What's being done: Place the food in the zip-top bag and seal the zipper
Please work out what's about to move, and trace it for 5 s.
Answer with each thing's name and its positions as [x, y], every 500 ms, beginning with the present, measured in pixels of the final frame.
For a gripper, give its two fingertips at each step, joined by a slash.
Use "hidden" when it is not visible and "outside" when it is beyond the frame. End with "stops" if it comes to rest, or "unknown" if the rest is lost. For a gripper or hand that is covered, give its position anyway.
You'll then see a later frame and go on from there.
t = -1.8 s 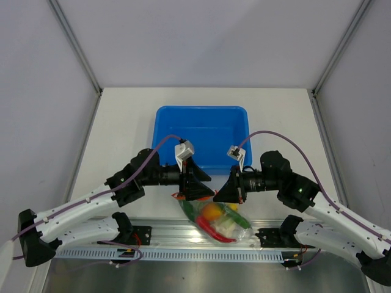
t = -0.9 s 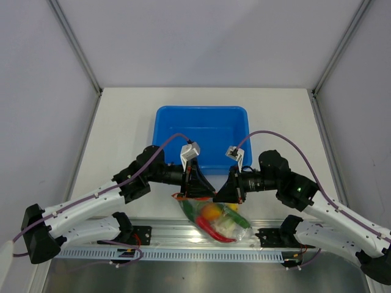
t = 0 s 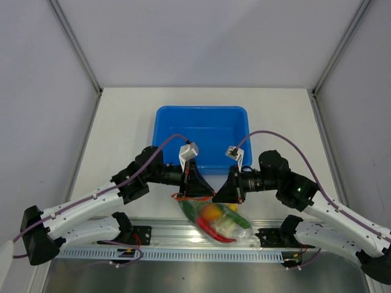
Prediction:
clear zip-top bag of vegetables: [216, 219] [216, 218] [216, 218] [215, 217] [214, 217] [214, 217] [213, 216] [211, 212] [213, 206] [220, 201] [224, 198]
robot's left gripper: [214, 192]/[214, 193] [214, 194]/[214, 194] [213, 194]/[213, 194] [211, 195]/[211, 195] [208, 198]/[208, 198] [208, 198]/[208, 198] [208, 198]/[208, 198] [205, 198]/[205, 198] [201, 200]/[201, 200] [199, 201]/[199, 201] [195, 199]/[195, 199]
robot's right gripper: [212, 199]/[212, 199] [212, 198]/[212, 198] [214, 194]/[214, 194] [215, 194]/[215, 194] [212, 196]/[212, 196] [209, 197]/[210, 195] [209, 194]/[209, 194] [218, 186]/[218, 186] [231, 176]/[231, 176] [243, 170]/[243, 170] [249, 166]/[249, 166]

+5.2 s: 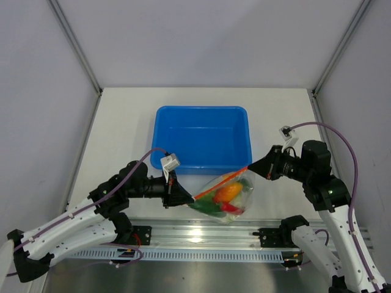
clear zip-top bag of vegetables: [225, 197] [225, 195] [228, 194] [247, 190] [264, 181] [270, 159] [275, 146] [281, 144] [284, 146] [285, 148] [288, 148]
robot's left gripper: [194, 199]/[194, 199] [188, 200]/[188, 200] [186, 200]/[187, 201] [184, 193]/[195, 203] [181, 189]/[192, 199] [180, 191]/[190, 202] [181, 193]/[190, 204] [183, 193]/[191, 204] [186, 194]/[194, 204] [185, 193]/[193, 204] [179, 185]/[193, 191]
robot's right gripper: [249, 165]/[249, 165] [251, 164]/[251, 164] [251, 164]/[251, 164] [255, 166]/[255, 166] [264, 152]/[264, 152] [273, 123]/[273, 123] [290, 106]/[290, 106] [293, 114]/[293, 114] [304, 133]/[304, 133] [306, 142]/[316, 161] [277, 127]/[296, 140]

